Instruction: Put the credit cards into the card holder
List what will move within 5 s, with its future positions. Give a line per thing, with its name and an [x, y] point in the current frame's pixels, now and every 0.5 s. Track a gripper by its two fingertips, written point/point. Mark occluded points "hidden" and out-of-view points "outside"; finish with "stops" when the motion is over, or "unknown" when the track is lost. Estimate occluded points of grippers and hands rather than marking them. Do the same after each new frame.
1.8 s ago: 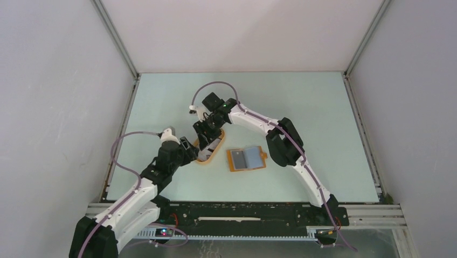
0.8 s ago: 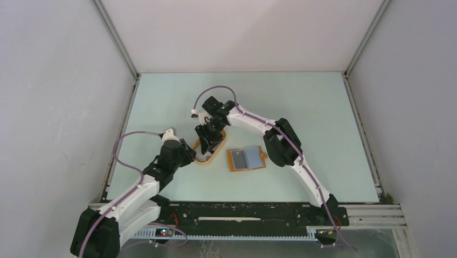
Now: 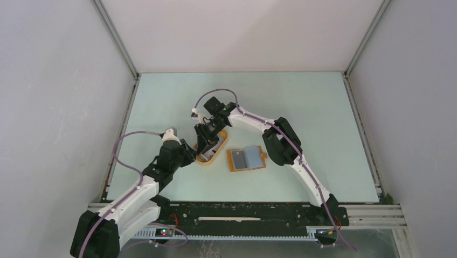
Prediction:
white credit card: [206, 151] [205, 149] [207, 142] [208, 135] [209, 136] [210, 140] [210, 143] [210, 143] [211, 141] [213, 138] [214, 137]
robot's left gripper: [191, 154]/[196, 152] [189, 151]/[196, 148] [190, 147]/[201, 143] [196, 146]/[205, 141] [198, 141]/[205, 136] [201, 142]/[206, 138] [201, 146]/[206, 141] [201, 145]/[206, 141] [200, 146]/[205, 142] stops
robot's right gripper: [198, 155]/[201, 154] [205, 151]/[205, 151] [210, 139]/[210, 139] [209, 134]/[209, 134] [211, 137]/[211, 137] [211, 141]/[211, 141] [210, 144]/[211, 144] [210, 144]/[211, 144] [210, 142]/[212, 142] [213, 140]/[213, 140] [214, 139]/[214, 139]

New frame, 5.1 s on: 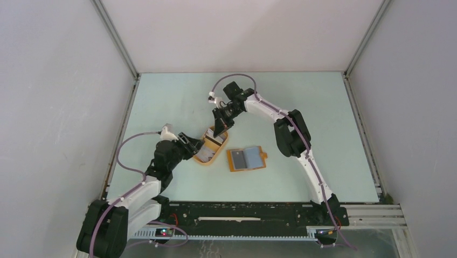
white credit card: [214, 136] [216, 134] [221, 131] [238, 142] [250, 150] [252, 153] [253, 156] [252, 157] stops
robot's left gripper: [198, 144]/[203, 141] [199, 144]/[204, 141] [200, 139]/[205, 138] [217, 148]/[222, 151] [229, 159]/[233, 162] [237, 159]/[238, 159] [234, 162]/[235, 162] stops
robot's right gripper: [215, 136]/[215, 136] [217, 135]/[217, 135] [220, 123]/[220, 123] [242, 144]/[242, 144] [253, 147]/[253, 147] [256, 152]/[256, 152] [255, 154]/[255, 154] stops

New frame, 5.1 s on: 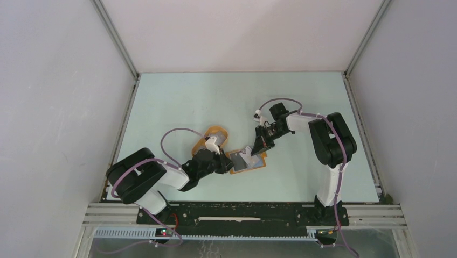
white credit card: [248, 157] [246, 155] [246, 157] [245, 158] [244, 158] [243, 158] [242, 158] stops
robot's right gripper: [251, 154]/[251, 154] [250, 153]/[250, 153] [249, 155]/[249, 155] [248, 156]/[248, 156] [247, 156]/[247, 156] [247, 156]/[247, 156] [245, 156]/[245, 156] [245, 154]/[245, 154] [244, 155]/[244, 155] stops

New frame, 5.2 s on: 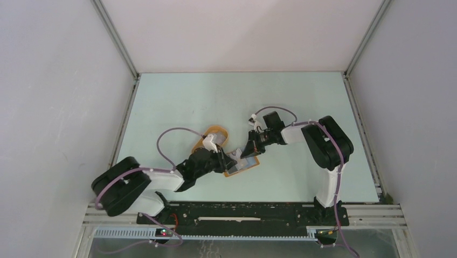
robot's left gripper: [234, 161]/[236, 162] [220, 167]/[221, 167] [222, 169]/[222, 169] [222, 169]/[222, 169] [223, 169]/[223, 169] [223, 169]/[223, 169] [224, 168]/[224, 168] [226, 168]/[226, 168] [221, 169]/[223, 169] [202, 154]/[217, 157] [184, 149]/[198, 145]
robot's right gripper: [241, 157]/[241, 157] [240, 158]/[240, 158] [239, 158]/[239, 158] [237, 161]/[238, 160] [236, 165]/[238, 164] [239, 164]/[241, 162] [239, 164]/[241, 163] [237, 167]/[239, 165] [241, 150]/[242, 148] [241, 135]/[247, 118] [213, 140]/[217, 132]

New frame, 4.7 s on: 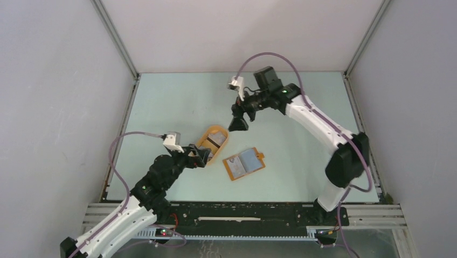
robot's left gripper: [193, 147]/[209, 149] [187, 157]/[197, 153] [191, 158]/[197, 155] [192, 159]/[197, 156] [193, 160]/[197, 158] [193, 160]/[197, 158] [193, 160]/[197, 158] [194, 160]/[197, 158] [194, 160]/[197, 158] [194, 159]/[198, 158] [194, 148]/[199, 146]
robot's right gripper: [229, 130]/[232, 116] [206, 144]/[212, 138] [205, 146]/[212, 141] [206, 144]/[215, 138] [203, 149]/[211, 144] [204, 148]/[212, 143] [210, 143]/[220, 135] stops

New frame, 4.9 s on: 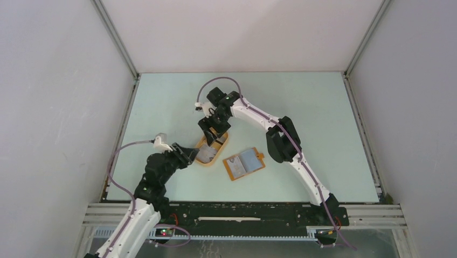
robot's left gripper: [193, 151]/[198, 150] [198, 148]/[203, 145] [202, 152]/[207, 147] [204, 149]/[210, 142] [205, 148]/[210, 141] [207, 148]/[211, 141] [208, 147]/[212, 141] [210, 144]/[213, 139] [214, 140]/[214, 140] [211, 139]/[211, 139] [208, 141]/[208, 141]
robot's right gripper: [210, 145]/[219, 138] [210, 144]/[218, 138] [211, 143]/[219, 138] [211, 143]/[218, 139] [212, 142]/[219, 139] [215, 141]/[218, 140] [216, 141]/[218, 140] [216, 140]/[218, 139] [219, 138]/[222, 137] [217, 130]/[221, 127] [220, 133]/[221, 126]

